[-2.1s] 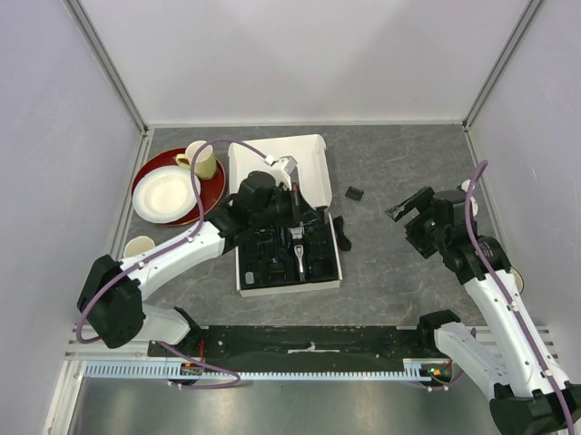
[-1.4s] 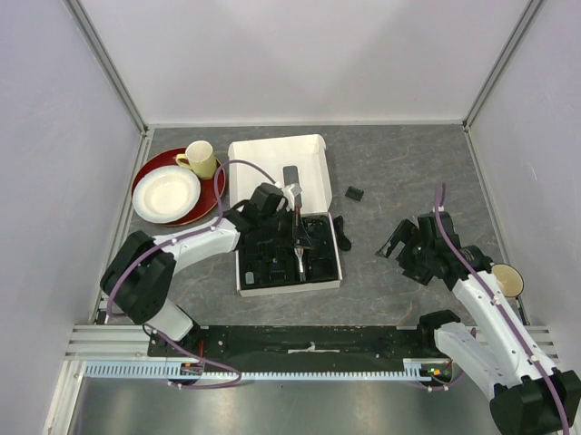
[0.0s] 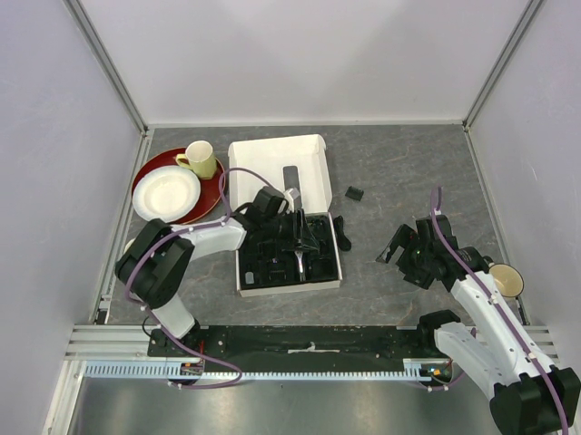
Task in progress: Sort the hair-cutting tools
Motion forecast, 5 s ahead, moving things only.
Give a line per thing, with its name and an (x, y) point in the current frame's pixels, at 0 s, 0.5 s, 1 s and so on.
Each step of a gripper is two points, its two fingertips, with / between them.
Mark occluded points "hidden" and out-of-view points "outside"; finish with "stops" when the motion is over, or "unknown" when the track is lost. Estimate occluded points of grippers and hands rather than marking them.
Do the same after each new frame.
black comb guard attachment: (354, 193) (354, 193) (354, 193) (354, 193) (354, 193) (354, 193) (354, 193) (355, 194) (360, 189) (370, 186) (375, 197)
robot's left gripper: (309, 248)/(318, 246) (308, 240)/(314, 240) (319, 241)/(324, 240) (319, 241)/(325, 240) (287, 207)/(306, 208) (252, 216)/(280, 220) (252, 220)/(280, 224) (253, 221)/(281, 225) (269, 222)/(293, 228) (333, 219)/(352, 234) (358, 201)/(380, 214)
robot's right gripper: (378, 259)/(403, 277) (378, 259)/(403, 277) (378, 262)/(403, 279) (380, 261)/(405, 278) (379, 217)/(403, 235) (346, 184)/(372, 193) (347, 189)/(371, 195) (352, 190)/(364, 194) (357, 188)/(371, 195) (368, 181)/(377, 193) (374, 188)/(379, 202)

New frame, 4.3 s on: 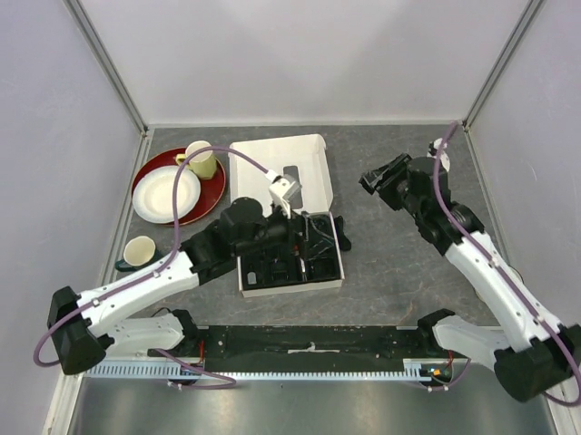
black comb guard attachment: (368, 182) (374, 194) (374, 197) (374, 197) (347, 198) (311, 198) (305, 210) (311, 215) (313, 220) (314, 224) (315, 225)
robot's left gripper: (315, 224)/(334, 239) (354, 207)/(377, 222) (368, 192)/(381, 199) (371, 197)/(377, 200) (371, 202)/(371, 202) (313, 198)/(313, 198) (308, 213)/(308, 213) (315, 216)/(315, 216) (318, 223)/(318, 223) stops
robot's right gripper: (366, 174)/(377, 185) (375, 188)/(380, 202) (374, 189)/(379, 204) (374, 189)/(379, 204) (374, 182)/(384, 208) (385, 195)/(403, 215) (373, 238)/(394, 256) (371, 241)/(392, 259) (371, 244)/(392, 262) stops

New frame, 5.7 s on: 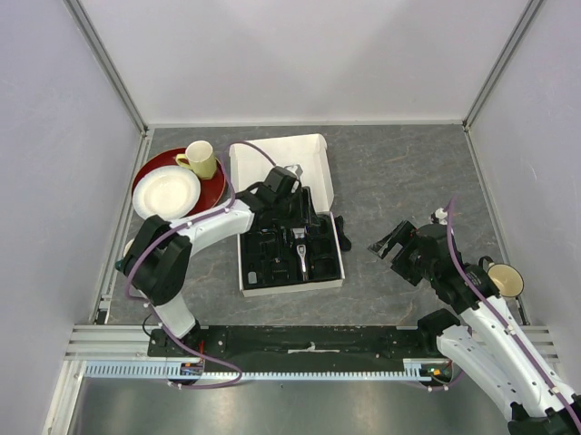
bundled black cable: (342, 233) (342, 233) (342, 233) (342, 233) (342, 233) (343, 233) (345, 231) (350, 208) hidden hidden hidden
robot's left gripper: (304, 225)/(318, 223) (316, 220)/(321, 220) (316, 224)/(319, 223) (307, 204)/(322, 204) (269, 208)/(287, 208) (246, 213)/(265, 213) (236, 214)/(255, 213) (219, 215)/(238, 212) (200, 219)/(220, 214) (199, 219)/(219, 214) (197, 224)/(216, 218)
robot's right gripper: (370, 248)/(391, 265) (370, 249)/(391, 267) (370, 252)/(391, 270) (365, 242)/(391, 249) (349, 240)/(373, 234) (339, 242)/(356, 235) (349, 238)/(349, 238) (334, 203)/(335, 203) (268, 236)/(268, 236) (270, 245)/(270, 244) (268, 244)/(274, 237)

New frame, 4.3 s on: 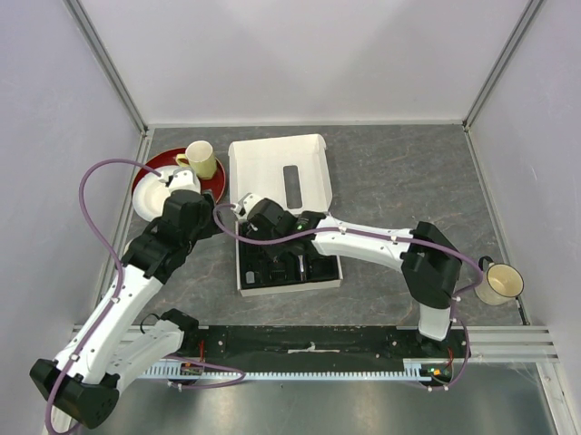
white hair clipper box with hinged lid: (285, 216) (285, 216) (285, 216) (285, 216) (285, 216) (284, 216) (283, 214) (282, 213) (282, 222) (282, 240) (282, 239)
robot's left gripper: (200, 219)/(220, 215) (197, 223)/(216, 218) (198, 224)/(218, 218) (198, 218)/(216, 211) (197, 212)/(212, 202) (214, 200)/(227, 191) (221, 198)/(234, 189) (220, 192)/(233, 182) (218, 202)/(231, 192) (218, 215)/(231, 205) (214, 221)/(227, 212)
robot's right gripper: (269, 245)/(269, 244) (270, 242)/(271, 241) (269, 246)/(283, 231) (323, 189)/(350, 187) (363, 192)/(386, 197) (338, 189)/(358, 192) (324, 194)/(342, 198) (327, 190)/(344, 195) (328, 191)/(344, 197) (328, 194)/(342, 201) (348, 195)/(366, 202)

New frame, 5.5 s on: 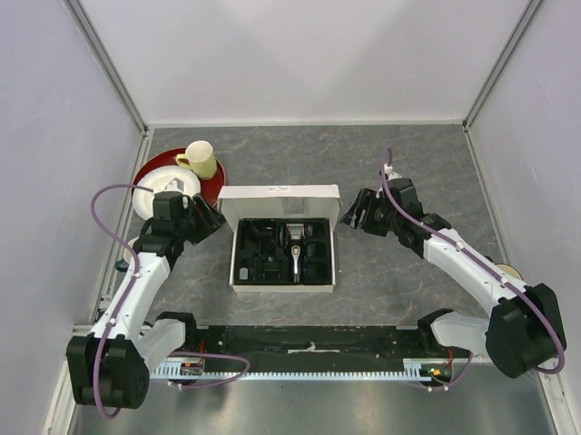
white hair clipper box with hinged lid: (281, 238) (281, 239) (281, 239) (281, 240) (281, 246) (281, 253) (282, 256) (282, 257) (283, 258) (289, 252) (292, 248)
robot's left gripper: (212, 228)/(226, 219) (216, 233)/(229, 225) (217, 234)/(229, 226) (217, 234)/(229, 225) (218, 235)/(230, 227) (216, 236)/(228, 228) (207, 228)/(220, 218) (221, 243)/(234, 233) (232, 255)/(247, 243) (244, 248)/(258, 238) (236, 237)/(255, 226)
robot's right gripper: (342, 220)/(359, 225) (332, 230)/(348, 233) (349, 226)/(367, 230) (340, 208)/(358, 212) (333, 219)/(350, 222) (342, 218)/(359, 222) (323, 194)/(340, 196) (316, 239)/(333, 239) (311, 243)/(336, 244) (312, 236)/(337, 238) (317, 223)/(344, 225)

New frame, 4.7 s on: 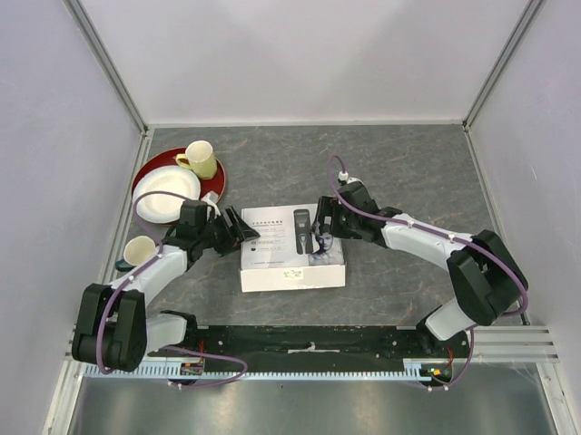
robot's left gripper: (243, 245)/(258, 234) (230, 239)/(251, 229) (234, 259)/(251, 251) (241, 273)/(256, 266) (241, 273)/(254, 267) (241, 276)/(254, 270) (240, 276)/(253, 271) (242, 280)/(253, 275) (242, 284)/(253, 279) (240, 279)/(251, 274) (252, 242)/(265, 236)
robot's right gripper: (312, 230)/(338, 232) (325, 228)/(352, 228) (329, 262)/(353, 263) (324, 271)/(344, 273) (326, 271)/(344, 273) (326, 271)/(345, 273) (328, 274)/(345, 276) (330, 276)/(345, 279) (332, 277)/(347, 280) (333, 269)/(350, 270) (310, 269)/(325, 268)

